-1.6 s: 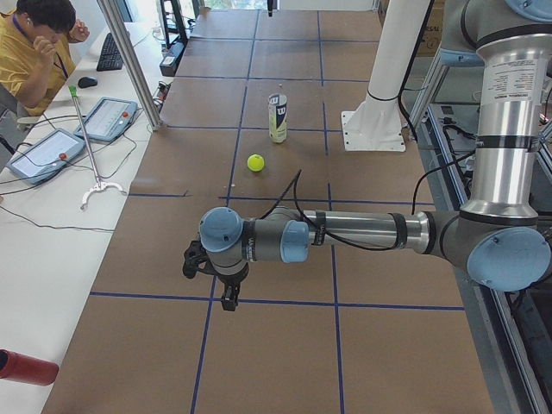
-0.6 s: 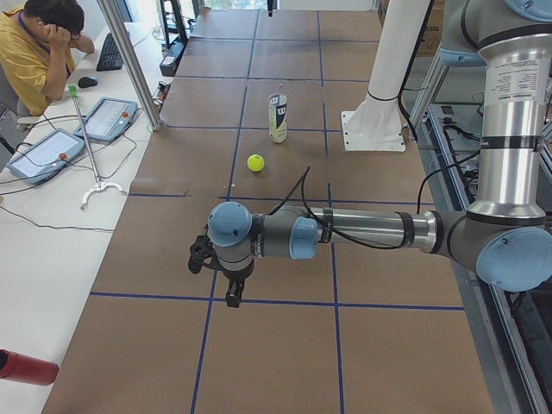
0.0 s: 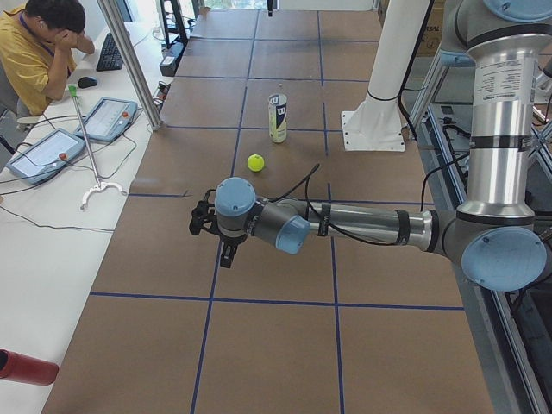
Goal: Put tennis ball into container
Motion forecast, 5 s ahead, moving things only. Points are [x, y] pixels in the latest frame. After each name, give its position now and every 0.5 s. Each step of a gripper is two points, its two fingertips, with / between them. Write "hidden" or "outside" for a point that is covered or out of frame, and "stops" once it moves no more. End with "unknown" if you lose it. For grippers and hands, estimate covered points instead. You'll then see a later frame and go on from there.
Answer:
yellow tennis ball: [255, 163] [255, 163] [255, 163] [255, 163] [255, 163] [255, 163] [255, 163] [255, 157] [255, 128] [258, 95] [268, 91]
robot's left gripper: [229, 261]/[238, 233] [238, 204]/[239, 180] [253, 167]/[246, 148] [265, 159]/[256, 143] [263, 165]/[257, 150] [259, 169]/[254, 154] [259, 172]/[254, 157] [259, 173]/[254, 159] [255, 151]/[251, 139] [262, 105]/[255, 93] [280, 93]/[272, 82]

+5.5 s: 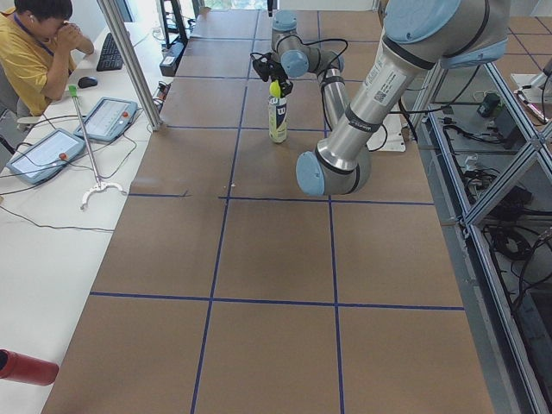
yellow tennis ball: [279, 89] [278, 95] [278, 100] stops
robot's left gripper: [283, 98]/[275, 87] [283, 101]/[275, 90] [284, 102]/[273, 87] [268, 110]/[259, 93] [246, 157]/[246, 138] [236, 246]/[240, 220] [242, 287]/[246, 257] [247, 291]/[248, 260] [249, 307]/[248, 274] stops

